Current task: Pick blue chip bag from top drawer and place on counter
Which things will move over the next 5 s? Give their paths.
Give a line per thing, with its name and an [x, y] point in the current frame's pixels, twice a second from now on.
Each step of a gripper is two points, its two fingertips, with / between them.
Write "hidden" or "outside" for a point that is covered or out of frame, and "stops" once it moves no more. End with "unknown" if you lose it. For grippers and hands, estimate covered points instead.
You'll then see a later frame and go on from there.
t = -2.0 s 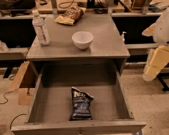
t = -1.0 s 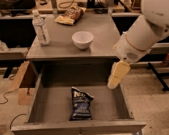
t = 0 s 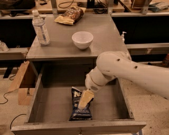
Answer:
blue chip bag: [81, 105] [81, 105] [82, 106] [82, 106] [82, 107] [93, 96] [113, 78] [123, 68] [127, 64] [125, 51] [123, 38]
robot gripper: [81, 108]/[87, 79] [77, 112]/[83, 86] [77, 113]/[82, 96] [78, 112]/[81, 105] [78, 112]/[80, 108] [89, 98]/[91, 95] [108, 76]/[109, 73] [118, 65]/[118, 62] [122, 61]/[122, 58] [121, 47]/[122, 45] [120, 33]/[122, 33]

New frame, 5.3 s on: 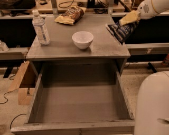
blue chip bag: [122, 30] [119, 27] [116, 23] [111, 21] [104, 20] [98, 19] [96, 19] [97, 21] [98, 22] [99, 23] [101, 25]
robot gripper: [120, 23]/[121, 24] [117, 20]/[119, 21] [114, 17]/[116, 19] [110, 14]/[112, 16] [104, 14]/[105, 16] [97, 14]/[98, 16] [95, 14]/[96, 17] [95, 16]/[97, 18] [94, 15]/[99, 20] [92, 14]/[101, 22] [91, 12]/[103, 24]

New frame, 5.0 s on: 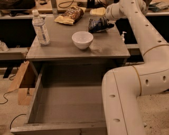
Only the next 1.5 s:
robot gripper: [91, 12]/[103, 24] [106, 9]/[125, 21] [121, 5]/[148, 19] [131, 2]/[163, 17]

